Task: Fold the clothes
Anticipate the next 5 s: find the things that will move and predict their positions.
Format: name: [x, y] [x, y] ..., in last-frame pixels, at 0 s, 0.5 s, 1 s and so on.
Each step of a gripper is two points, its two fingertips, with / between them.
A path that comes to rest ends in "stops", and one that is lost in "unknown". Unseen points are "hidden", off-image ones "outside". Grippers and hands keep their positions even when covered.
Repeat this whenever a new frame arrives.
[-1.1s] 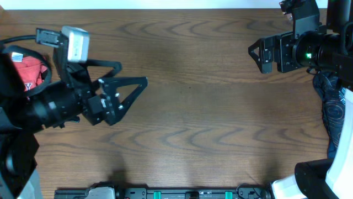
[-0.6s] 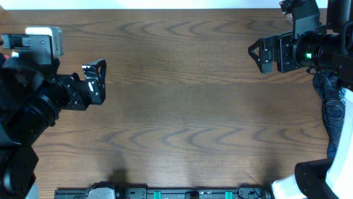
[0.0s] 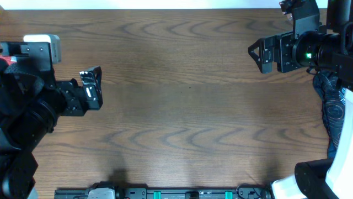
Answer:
robot's left gripper: [55, 70]/[98, 71] [46, 49]/[92, 51] [45, 87]/[91, 88] [67, 111]/[105, 110] [79, 114]/[112, 112] [91, 115]/[120, 112] stops
robot's right gripper: [249, 50]/[285, 40] [249, 50]/[285, 40] [250, 50]/[285, 40] [250, 50]/[285, 40] [250, 50]/[285, 40] [250, 50]/[285, 40] [250, 50]/[285, 40] [250, 50]/[285, 40] [250, 50]/[286, 40] [263, 22]/[305, 11] [294, 57]/[348, 46]

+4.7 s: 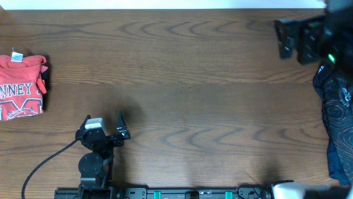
robot's right gripper: [276, 23]/[324, 10] [284, 87]/[331, 76] [266, 106]/[302, 100] [254, 114]/[284, 110] [247, 114]/[275, 109] [245, 115]/[273, 110] [256, 111]/[286, 110] stops

